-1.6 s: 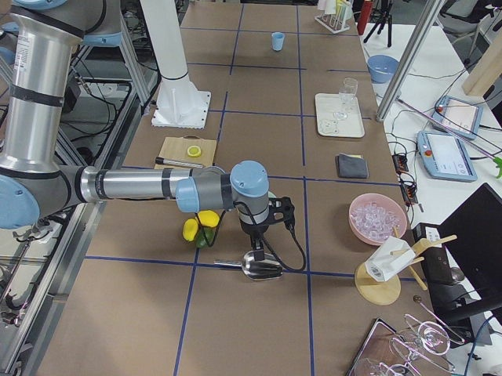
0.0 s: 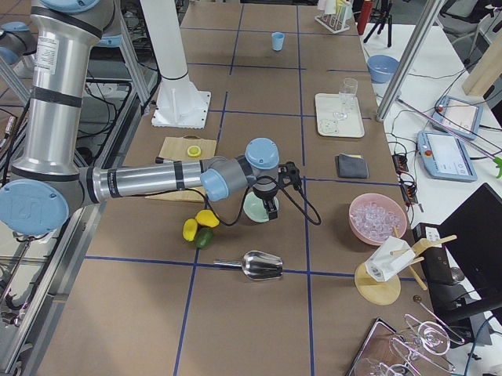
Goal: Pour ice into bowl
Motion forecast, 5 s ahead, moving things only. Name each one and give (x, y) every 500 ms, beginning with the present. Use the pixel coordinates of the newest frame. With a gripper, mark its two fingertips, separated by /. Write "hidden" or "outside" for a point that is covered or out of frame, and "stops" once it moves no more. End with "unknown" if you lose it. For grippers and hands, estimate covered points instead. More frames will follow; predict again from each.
light green bowl: (260, 206) (260, 206) (260, 206) (262, 200) (267, 182) (275, 141) (280, 103) (279, 90) (277, 85) stops
robot's right gripper: (264, 194)/(271, 216) (263, 204)/(269, 225) (260, 212)/(265, 230) (265, 216)/(265, 219) (272, 195)/(272, 196) (283, 147)/(283, 148) (282, 110)/(282, 111) (278, 89)/(278, 90) (275, 88)/(275, 88) (275, 91)/(274, 95) (288, 76)/(287, 89)

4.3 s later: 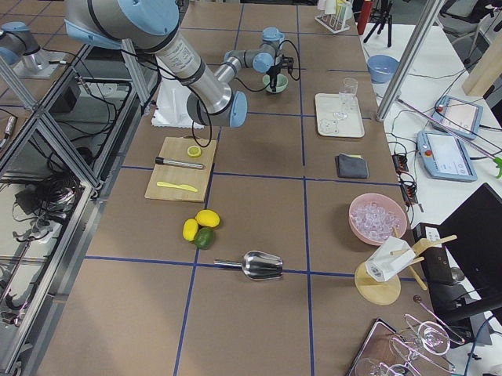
robot's left gripper: outside outside outside outside outside (289, 7)/(282, 13) (272, 20)/(268, 25) (264, 34)/(262, 40) (266, 45)/(263, 51) (271, 41)/(268, 48) (277, 42)/(274, 49)
robot's right gripper: (274, 92)/(274, 92) (279, 82)/(278, 90) (299, 83)/(299, 98) (316, 120)/(321, 137) (320, 176)/(332, 197) (302, 211)/(313, 235) (295, 214)/(306, 238) stops

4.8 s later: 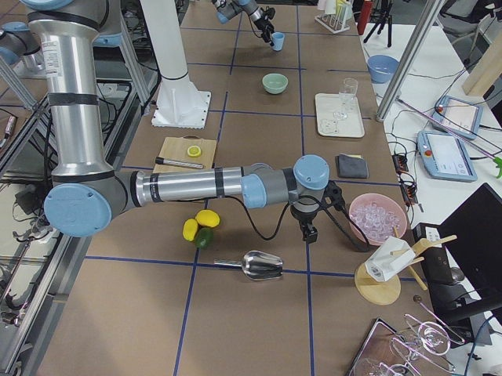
light blue cup: (278, 42) (279, 42) (280, 42) (281, 42) (285, 40) (291, 38) (297, 36) (296, 45) (293, 57) stops
robot's left gripper: (275, 40)/(272, 48) (279, 42)/(277, 49) (280, 41)/(278, 48) (281, 41)/(278, 47) (281, 41)/(279, 46) (288, 34)/(283, 41) (299, 35)/(293, 43) (306, 37)/(300, 47) (299, 53)/(293, 64) stops
robot's right gripper: (295, 214)/(306, 238) (296, 214)/(307, 238) (297, 214)/(307, 239) (297, 214)/(308, 238) (298, 213)/(308, 238) (297, 215)/(307, 239) (294, 218)/(304, 243) (292, 220)/(302, 245) (291, 222)/(301, 247) stops

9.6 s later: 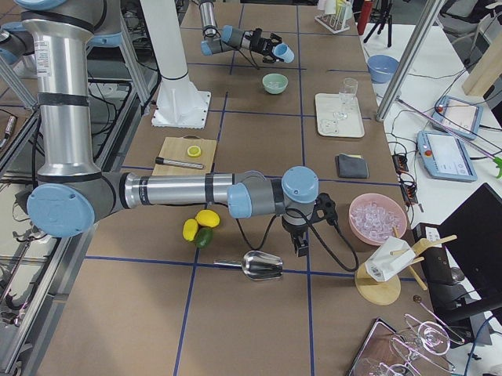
light blue cup: (284, 52) (284, 51) (285, 49) (285, 47) (284, 45) (281, 42) (279, 39) (278, 39) stops
robot's left gripper: (287, 49)/(284, 61) (285, 49)/(282, 56) (284, 53)/(280, 60) (286, 49)/(284, 55) (281, 39)/(281, 44) (279, 38)/(279, 43) (278, 39)/(278, 44) (277, 40)/(277, 45) (276, 42)/(275, 47) (275, 39)/(274, 47) (284, 27)/(281, 36)

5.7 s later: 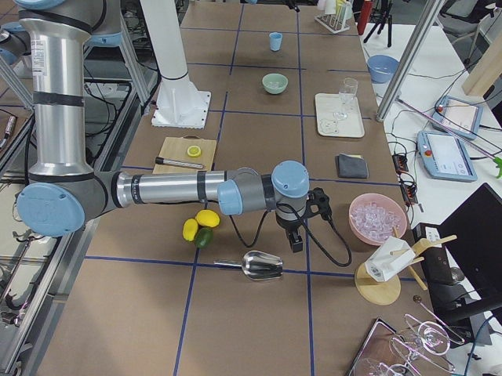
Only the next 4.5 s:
robot's left gripper: (304, 0)/(299, 11) outside/(296, 4) outside stops
robot's right gripper: (286, 219)/(294, 245) (290, 199)/(298, 224) (290, 163)/(299, 185) (286, 118)/(292, 137) (279, 85)/(281, 101) (282, 73)/(282, 86) (281, 80)/(281, 92) (278, 86)/(278, 97) (276, 90)/(276, 97) (274, 93)/(274, 94)

